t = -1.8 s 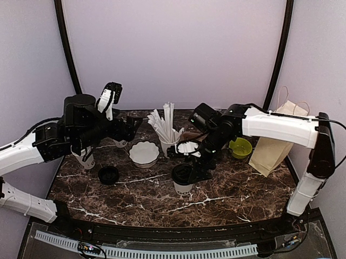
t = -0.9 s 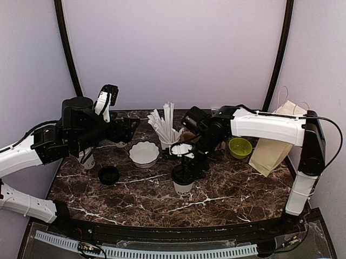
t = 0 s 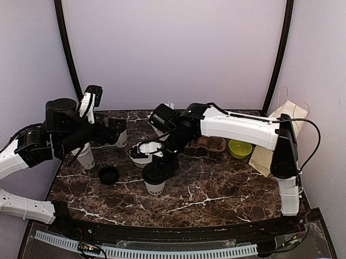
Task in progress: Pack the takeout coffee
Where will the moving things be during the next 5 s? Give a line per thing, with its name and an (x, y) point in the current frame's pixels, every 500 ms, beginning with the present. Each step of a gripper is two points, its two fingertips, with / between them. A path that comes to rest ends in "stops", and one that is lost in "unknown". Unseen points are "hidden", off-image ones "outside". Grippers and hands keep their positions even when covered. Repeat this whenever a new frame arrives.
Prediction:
white coffee cup with black lid: (155, 179) (149, 181) (146, 182) (146, 182) (147, 182) (149, 182) (147, 181) (129, 169) (108, 152) stops
robot's left gripper: (104, 116)/(125, 121) (101, 120)/(121, 127) (122, 147)/(137, 160) (136, 162)/(149, 181) (140, 168)/(151, 185) (143, 169)/(153, 184) (143, 169)/(152, 183) (118, 153)/(130, 165) (97, 140)/(111, 146) (100, 138)/(114, 142) (101, 139)/(116, 143)
robot's right gripper: (156, 180)/(155, 164) (148, 185)/(148, 165) (181, 174)/(179, 153) (206, 173)/(207, 155) stops

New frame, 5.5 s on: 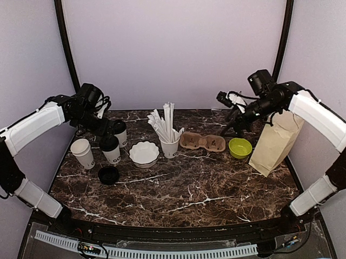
cream paper bag with handles: (278, 138) (278, 138) (278, 138) (276, 140) (268, 152) (257, 164) (252, 168) (252, 168) (252, 168) (251, 168) (242, 172)
robot's left gripper: (97, 130)/(113, 134) (98, 123)/(113, 126) (100, 129)/(115, 132) (103, 131)/(117, 134) (109, 135)/(123, 138) (112, 129)/(126, 134) (118, 131)/(129, 135) (121, 136)/(130, 140) (139, 133)/(147, 141) (140, 129)/(147, 138) (140, 130)/(148, 139)
robot's right gripper: (222, 135)/(227, 121) (278, 87)/(291, 82) (296, 85)/(310, 83) (295, 107)/(304, 103) (284, 123)/(291, 118) (265, 132)/(272, 125) (270, 110)/(277, 102) (262, 113)/(266, 100) (276, 114)/(284, 108) (272, 166)/(277, 159) (260, 177)/(263, 167)

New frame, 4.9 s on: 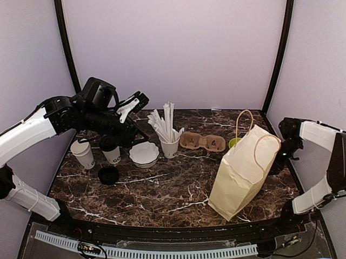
cream paper bag with handles: (244, 172) (231, 177) (218, 182) (205, 187) (193, 182) (174, 172) (161, 166) stops
brown cardboard cup carrier: (202, 142) (202, 142) (202, 142) (202, 142) (202, 142) (202, 142) (202, 142) (203, 142) (206, 147) (213, 155) (225, 167)
robot's left gripper: (140, 130)/(148, 139) (140, 129)/(147, 138) (165, 141)/(169, 157) (185, 156)/(191, 165) (179, 153)/(179, 153) (154, 140)/(154, 140) (148, 136)/(155, 144) (144, 134)/(152, 143) (143, 132)/(153, 143) (136, 125)/(147, 136) (137, 125)/(148, 136)
robot's right gripper: (263, 175)/(267, 166) (238, 187)/(237, 176) (236, 168)/(236, 158) (239, 159)/(241, 150) (228, 137)/(234, 129) (217, 136)/(223, 129) (216, 141)/(221, 135) (216, 147)/(219, 144) (217, 154)/(219, 150) (226, 167)/(228, 163) (241, 182)/(242, 177)

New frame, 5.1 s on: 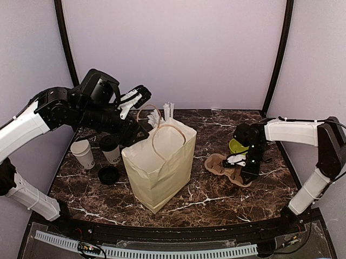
cream paper bag with handles: (159, 164) (159, 164) (159, 164) (159, 164) (159, 164) (159, 164) (159, 164) (160, 164) (165, 161) (180, 161) (184, 166)
brown cardboard cup carrier: (229, 170) (238, 172) (238, 172) (238, 172) (238, 172) (238, 172) (240, 169) (235, 139) (230, 101) (227, 87) (220, 95)
robot's left gripper: (137, 124)/(148, 136) (138, 126)/(149, 138) (138, 126)/(148, 138) (138, 126)/(149, 138) (138, 126)/(149, 138) (138, 127)/(149, 139) (138, 127)/(149, 140) (144, 131)/(153, 140) (161, 134)/(161, 134) (178, 134)/(178, 134) (185, 134)/(189, 141)
robot's right gripper: (246, 182)/(248, 177) (251, 175)/(253, 170) (241, 172)/(242, 165) (239, 175)/(240, 167) (239, 176)/(241, 167) (240, 176)/(241, 169) (242, 172)/(243, 167) (238, 148)/(239, 142) (232, 106)/(234, 100) (232, 93)/(232, 85) (230, 97)/(228, 89)

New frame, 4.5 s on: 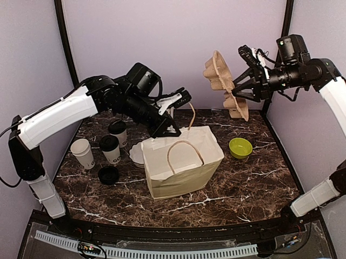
cream paper bag with handles: (181, 161) (184, 166) (184, 167) (184, 164) (182, 164) (183, 170) (185, 190) (187, 189) (192, 178) (190, 169) (190, 167)
brown cardboard cup carrier: (227, 86) (219, 97) (202, 121) (198, 137) hidden hidden (177, 190) (183, 191) (190, 183) (190, 180) (190, 176)
robot's left gripper: (179, 134)/(179, 135) (184, 133)/(189, 141) (162, 110)/(171, 123) (144, 113)/(155, 127) (147, 114)/(158, 127) (176, 122)/(178, 125) (187, 160)/(187, 160) (185, 174)/(185, 175) (198, 158)/(198, 158) (194, 152)/(195, 152) (189, 146)/(196, 153)
robot's right gripper: (232, 93)/(232, 86) (230, 98)/(228, 89) (214, 109)/(211, 100) (202, 114)/(199, 106) (207, 126)/(205, 113) (219, 119)/(220, 107) (234, 118)/(237, 110) (232, 120)/(235, 112) (235, 134)/(232, 125) (208, 176)/(202, 166) (197, 184)/(193, 172)

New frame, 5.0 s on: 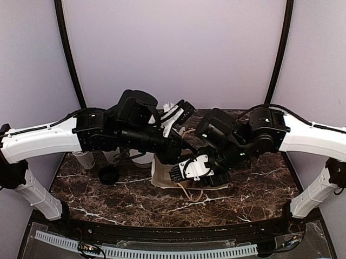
cream paper bag with handles: (190, 167) (190, 163) (191, 161) (193, 160) (197, 156) (199, 150) (208, 155) (210, 158) (207, 158) (205, 158) (203, 153)
brown cardboard cup carrier: (190, 176) hidden hidden hidden (186, 152) (191, 145) (197, 151) (198, 156) (195, 160) (194, 155) (199, 126)
robot's left gripper: (189, 146)/(196, 153) (146, 113)/(159, 123) (146, 115)/(160, 125) (147, 116)/(160, 126) (150, 121)/(164, 133) (165, 136)/(176, 146) (165, 133)/(178, 145) (167, 124)/(181, 134) (187, 121)/(195, 131) (200, 125)/(204, 130) (179, 95)/(191, 103)
robot's right gripper: (197, 184)/(193, 172) (193, 182)/(190, 167) (189, 180)/(187, 171) (187, 173)/(187, 172) (187, 150)/(187, 149) (191, 147)/(191, 146) (205, 142)/(205, 141) (205, 150)/(205, 149) (203, 152)/(203, 152) (202, 150)/(202, 149) (209, 123)/(209, 122)

